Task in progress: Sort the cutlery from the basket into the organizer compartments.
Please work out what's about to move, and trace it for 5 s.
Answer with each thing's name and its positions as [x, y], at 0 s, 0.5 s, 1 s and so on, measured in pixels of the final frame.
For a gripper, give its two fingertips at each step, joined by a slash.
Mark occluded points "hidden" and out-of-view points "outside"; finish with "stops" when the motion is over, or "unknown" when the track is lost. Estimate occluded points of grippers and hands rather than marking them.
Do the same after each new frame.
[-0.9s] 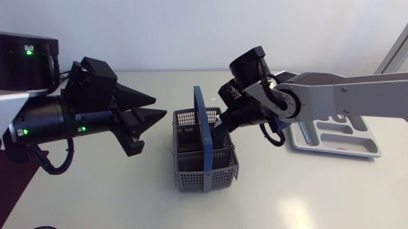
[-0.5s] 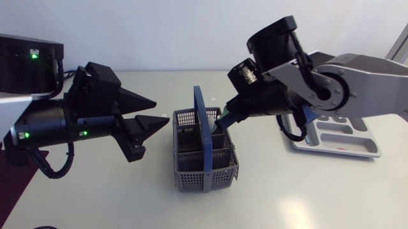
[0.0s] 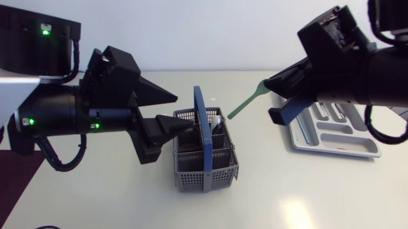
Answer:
green plastic spoon: [251, 99] [253, 119] [250, 127] [247, 128] [243, 110] [239, 87] [235, 62] [233, 58] [229, 55] [240, 63] [293, 88]
robot's left gripper: [179, 105]/[195, 132] [216, 122]/[227, 149] [234, 143]/[242, 175] [234, 148]/[242, 179] [232, 145]/[232, 145] [230, 91]/[230, 91] [230, 87]/[230, 87] [229, 84]/[229, 84] [229, 83]/[229, 83] [211, 64]/[237, 78] [174, 65]/[201, 80]
robot's right gripper: [266, 85]/[266, 85] [275, 104]/[275, 104] [272, 107]/[272, 107] [270, 104]/[270, 104] [271, 79]/[279, 69] [242, 77]/[255, 75] [224, 65]/[237, 66] [225, 60]/[231, 60] [224, 60]/[225, 60] [231, 61]/[232, 61] [290, 89]/[291, 88]

